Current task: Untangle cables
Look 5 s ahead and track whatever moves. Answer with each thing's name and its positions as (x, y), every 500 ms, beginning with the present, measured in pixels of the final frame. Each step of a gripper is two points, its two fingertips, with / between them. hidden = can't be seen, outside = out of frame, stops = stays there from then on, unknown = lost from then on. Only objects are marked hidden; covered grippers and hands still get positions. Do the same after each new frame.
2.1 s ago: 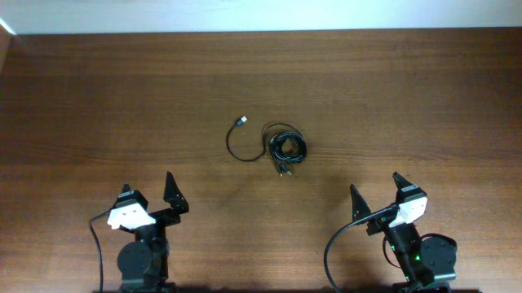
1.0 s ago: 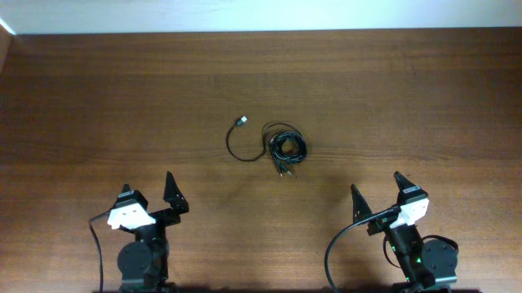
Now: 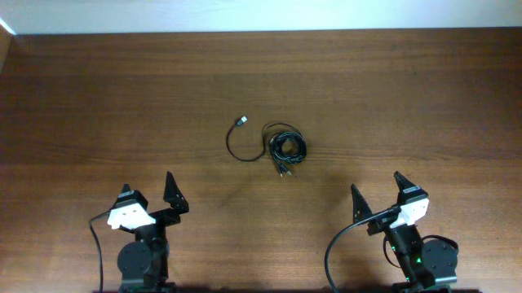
tangled black cables: (281, 147) (281, 147) (281, 147) (281, 147) (281, 147) (281, 147) (285, 143) (298, 115) (323, 114) (313, 117) (307, 99)
robot's left gripper: (129, 186)/(168, 174) (129, 186)/(168, 174) (141, 181)/(181, 174) (148, 130)/(191, 126) (229, 99)/(266, 107) (256, 134)/(278, 135) (272, 150)/(288, 152) (292, 105)/(292, 105) (314, 104)/(314, 104) (306, 106)/(306, 106) (314, 88)/(314, 88)
robot's right gripper: (354, 186)/(394, 174) (354, 186)/(394, 174) (349, 189)/(388, 174) (364, 198)/(407, 179) (334, 146)/(368, 144) (363, 138)/(397, 148) (363, 138)/(397, 148) (356, 125)/(387, 132) (357, 101)/(372, 106) (318, 111)/(327, 115) (317, 108)/(327, 112)

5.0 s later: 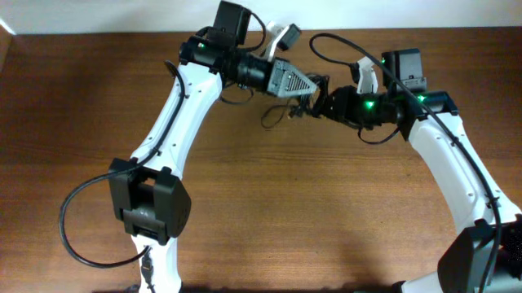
tangled black cables: (307, 99) (319, 92) (313, 95) (314, 97) (342, 96) (298, 103) (305, 101) (312, 98) (307, 94) (299, 94) (282, 88)
robot's left gripper: (314, 88)/(314, 88) (316, 76)/(316, 76) (314, 78)/(314, 78) (316, 79)/(316, 79) (316, 88)/(316, 88) (283, 99)/(283, 99) (304, 89)/(304, 89) (311, 92)/(311, 92) (301, 82)/(301, 82) (303, 82)/(303, 82) (274, 73)/(274, 73)
robot's right gripper: (317, 108)/(327, 112) (362, 87)/(370, 94) (327, 96)/(338, 101) (315, 93)/(323, 97) (361, 79)/(361, 79) (383, 53)/(383, 53) (340, 87)/(347, 91) (317, 95)/(325, 98) (310, 93)/(316, 96) (291, 85)/(296, 87) (327, 99)/(328, 100)

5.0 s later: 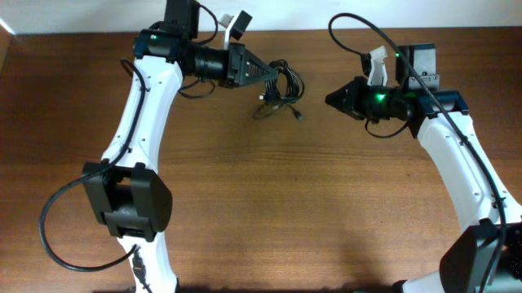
tangled black cables: (282, 88) (260, 137) (257, 139) (254, 141) (282, 109) (296, 84) (302, 92) (307, 103) (316, 103) (318, 106) (298, 115)
robot's left gripper: (274, 73)/(274, 73) (259, 120)/(298, 133) (250, 117)/(277, 132) (252, 145)/(262, 150) (284, 144)/(284, 144) (292, 77)/(292, 77) (310, 87)/(310, 87) (314, 98)/(314, 98) (313, 101)/(313, 101) (301, 107)/(301, 107) (262, 111)/(262, 111)
robot's right gripper: (327, 99)/(328, 100) (365, 105)/(374, 113) (367, 113)/(376, 122) (367, 114)/(377, 122) (367, 115)/(377, 123) (355, 98)/(358, 102) (321, 92)/(329, 93) (325, 86)/(334, 90) (316, 87)/(319, 89) (374, 71)/(374, 71) (433, 94)/(433, 94)

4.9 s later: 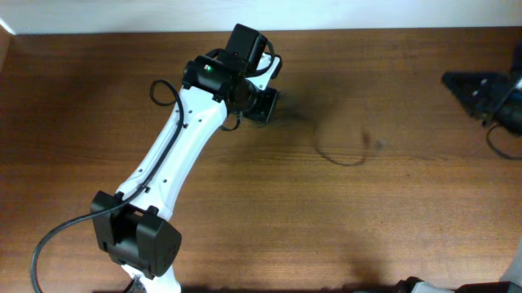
tangled black cables: (285, 122) (346, 85) (345, 94) (345, 103) (344, 112) (317, 127) (289, 141) (284, 144) (284, 143) (300, 141) (323, 138)
robot's left gripper: (267, 109)/(267, 109) (317, 76)/(317, 76) (333, 72)/(333, 72) (318, 36)/(318, 36) (290, 52)/(290, 52) (259, 100)/(295, 102) (294, 105)/(316, 124) (247, 113)/(266, 119) (255, 116)/(261, 118) (289, 91)/(289, 91) (304, 109)/(304, 109)
robot's right gripper: (442, 79)/(442, 79) (361, 98)/(375, 105) (326, 82)/(339, 92) (318, 86)/(327, 96) (394, 116)/(406, 127) (400, 121)/(414, 133) (403, 94)/(421, 109) (377, 102)/(401, 114) (377, 101)/(401, 114) (366, 84)/(384, 91) (320, 89)/(337, 73)

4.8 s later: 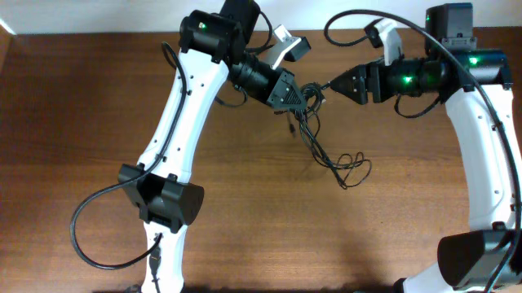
tangled black cables: (322, 137) (323, 140) (325, 142) (328, 113) (330, 112) (332, 114) (343, 115) (332, 150) (327, 166) stops
robot's left gripper: (305, 102)/(305, 102) (309, 108)/(309, 108) (311, 108)/(311, 108) (306, 106)/(317, 108) (306, 71)/(319, 76) (325, 74)/(335, 79) (324, 76)/(324, 76) (260, 63)/(260, 63) (309, 95)/(309, 95) (317, 124)/(327, 130) (286, 99)/(299, 105)
robot's right gripper: (333, 85)/(350, 78) (306, 99)/(316, 83) (313, 94)/(316, 88) (332, 65)/(333, 65) (338, 69)/(338, 69) (341, 71)/(341, 71) (361, 70)/(361, 70) (335, 119)/(335, 119) (351, 143)/(351, 143) (349, 144)/(349, 144) (358, 137)/(358, 137)

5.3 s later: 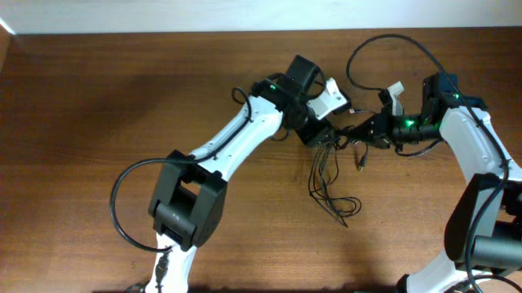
tangled black cables: (334, 168) (334, 168) (335, 164) (338, 156) (340, 153) (341, 155) (343, 159) (334, 141) (317, 106) (304, 105) (301, 109)
robot's left gripper: (324, 127)/(332, 138) (336, 128)/(340, 133) (338, 125)/(346, 137) (348, 130)/(348, 130) (323, 128)/(323, 128) (326, 127)/(326, 127) (320, 123)/(320, 123) (328, 122)/(328, 122) (303, 95)/(303, 95) (282, 75)/(282, 75) (292, 84)/(292, 84)
robot's right gripper: (350, 134)/(350, 134) (345, 131)/(345, 131) (345, 130)/(345, 130) (353, 126)/(353, 126) (375, 128)/(379, 135) (345, 120)/(357, 121) (331, 117)/(350, 116) (347, 101)/(361, 102) (355, 127)/(361, 128) (340, 98)/(356, 101) (308, 78)/(324, 86)

